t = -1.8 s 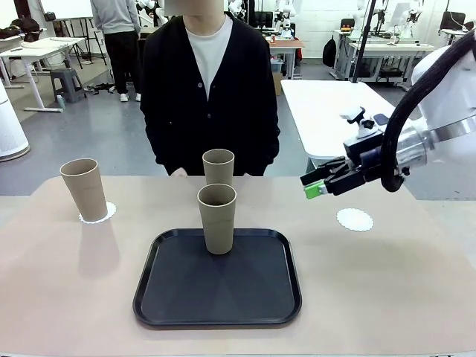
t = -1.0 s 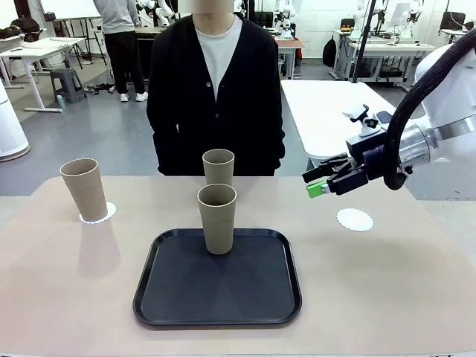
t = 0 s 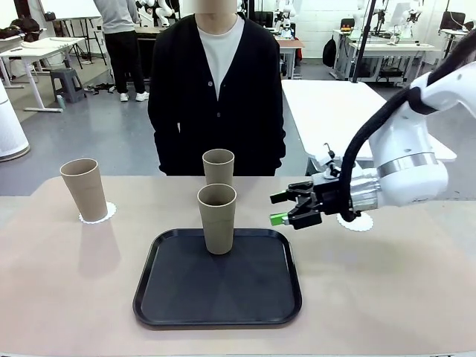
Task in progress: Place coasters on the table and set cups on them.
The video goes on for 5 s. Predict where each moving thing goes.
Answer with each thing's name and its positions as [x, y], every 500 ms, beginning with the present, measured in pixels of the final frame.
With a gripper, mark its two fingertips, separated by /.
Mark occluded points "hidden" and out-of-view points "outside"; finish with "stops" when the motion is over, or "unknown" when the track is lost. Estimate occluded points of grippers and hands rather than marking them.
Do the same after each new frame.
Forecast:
robot's right gripper: [271, 201]/[271, 220] [248, 210]/[247, 231] [243, 217]/[243, 238] [242, 220]/[243, 243] [241, 220]/[242, 243] [241, 220]/[242, 243] [242, 222]/[242, 243] [235, 218]/[232, 238] [231, 214]/[228, 235] [224, 216]/[221, 238] [214, 213]/[212, 236]

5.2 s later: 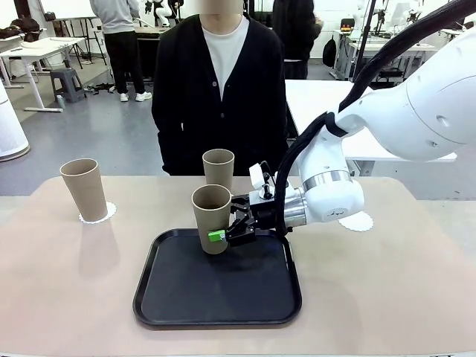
tall beige cup: [213, 218] [213, 217] [210, 216] [217, 211] [262, 190] [322, 174] [363, 176] [371, 178] [368, 178] [364, 181] [368, 192]
robot's right gripper: [212, 214]/[210, 237] [211, 211]/[209, 233] [203, 218]/[202, 224] [208, 213]/[207, 220] [257, 185]/[254, 205] [318, 170]/[314, 185] [360, 171]/[356, 184] [364, 173]/[360, 185] [361, 173]/[357, 184] [357, 175]/[355, 188] [359, 186]/[361, 202]

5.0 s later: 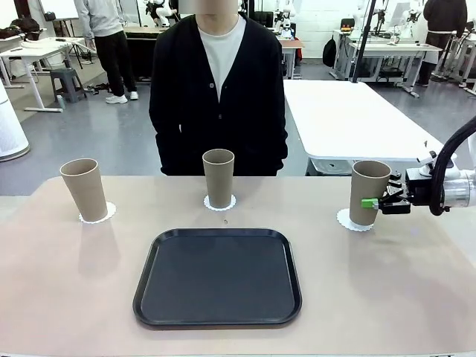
robot's right gripper: [359, 186]/[361, 202] [358, 186]/[360, 202] [352, 188]/[355, 203] [353, 188]/[355, 204] [353, 191]/[356, 206] [354, 190]/[358, 207] [355, 194]/[360, 211] [359, 198]/[364, 215] [373, 204]/[380, 223] [395, 206]/[400, 223] [431, 206]/[428, 225]

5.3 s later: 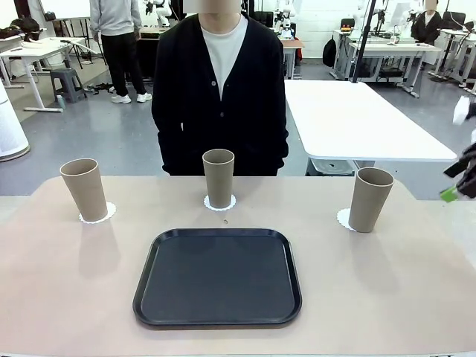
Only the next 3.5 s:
robot's right gripper: [447, 176]/[442, 198] [473, 158]/[457, 177] outside/[466, 181] [470, 208]/[465, 215] outside outside stops

